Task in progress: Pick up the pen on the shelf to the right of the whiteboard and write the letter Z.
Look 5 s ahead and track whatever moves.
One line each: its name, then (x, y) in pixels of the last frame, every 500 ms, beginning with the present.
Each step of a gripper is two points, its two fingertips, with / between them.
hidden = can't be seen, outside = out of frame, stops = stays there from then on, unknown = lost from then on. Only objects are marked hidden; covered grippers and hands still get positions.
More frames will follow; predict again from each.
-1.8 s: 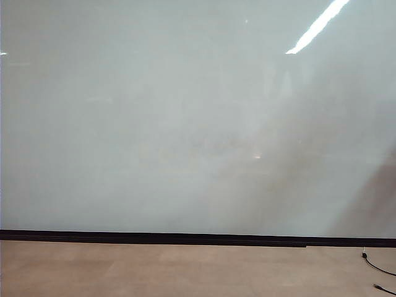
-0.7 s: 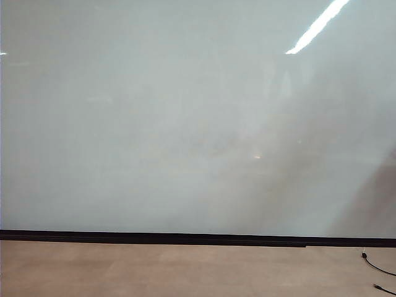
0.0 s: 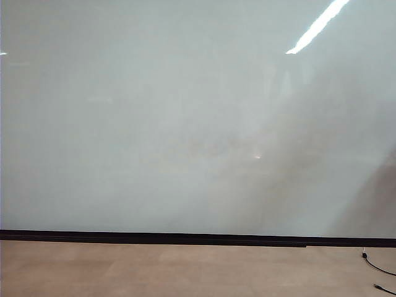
white marker pen: hidden hidden hidden hidden hidden hidden (347, 97) (259, 90) (223, 80) (214, 69) (217, 71)
robot's right gripper: outside outside outside outside outside outside (353, 92)/(358, 92) (251, 76)/(255, 76) (221, 68)/(224, 69) (219, 63)/(222, 64) (221, 66)/(224, 66)

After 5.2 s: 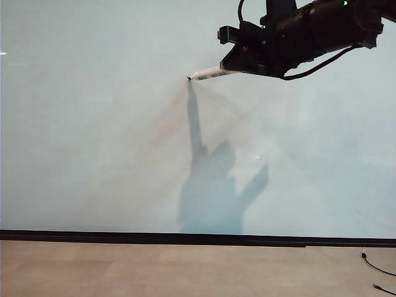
white marker pen: (218, 72) (221, 71) (234, 69) (245, 72) (226, 87) (215, 102) (214, 108) (215, 109) (215, 110) (220, 102) (226, 91)
robot's right gripper: (223, 66)/(226, 67) (226, 65)/(229, 65) (239, 64)/(242, 64) (255, 62)/(258, 62) (224, 80)/(227, 80) (215, 98)/(218, 97) (217, 100)/(220, 99) (219, 100)/(222, 99) (220, 104)/(223, 103) (224, 94)/(227, 93) (229, 83)/(232, 82)

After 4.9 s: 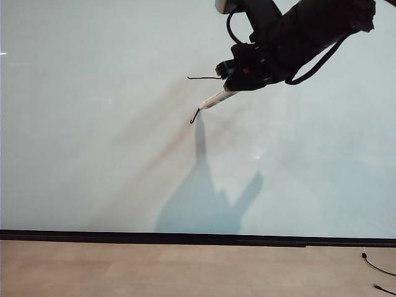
white marker pen: (224, 95) (231, 79) (237, 71) (243, 65) (247, 63) (234, 81) (216, 104) (216, 109) (216, 112) stops
robot's right gripper: (228, 87)/(231, 86) (236, 70)/(239, 69) (244, 61)/(247, 60) (249, 56)/(252, 56) (252, 53)/(256, 52) (226, 89)/(229, 88) (218, 98)/(221, 98) (218, 103)/(222, 103) (220, 107)/(223, 107) stops

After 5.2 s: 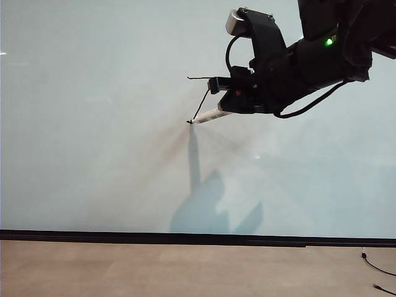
white marker pen: (217, 113) (233, 112) (242, 110) (251, 99) (257, 71) (303, 93) (319, 107) (339, 103) (377, 97) (389, 92) (392, 83)
robot's right gripper: (222, 107)/(225, 107) (239, 105)/(242, 105) (246, 102)/(250, 102) (251, 99)/(255, 99) (263, 60)/(268, 60) (315, 85)/(319, 85) (333, 96)/(337, 96) (354, 91)/(358, 91) (394, 90)/outside outside outside

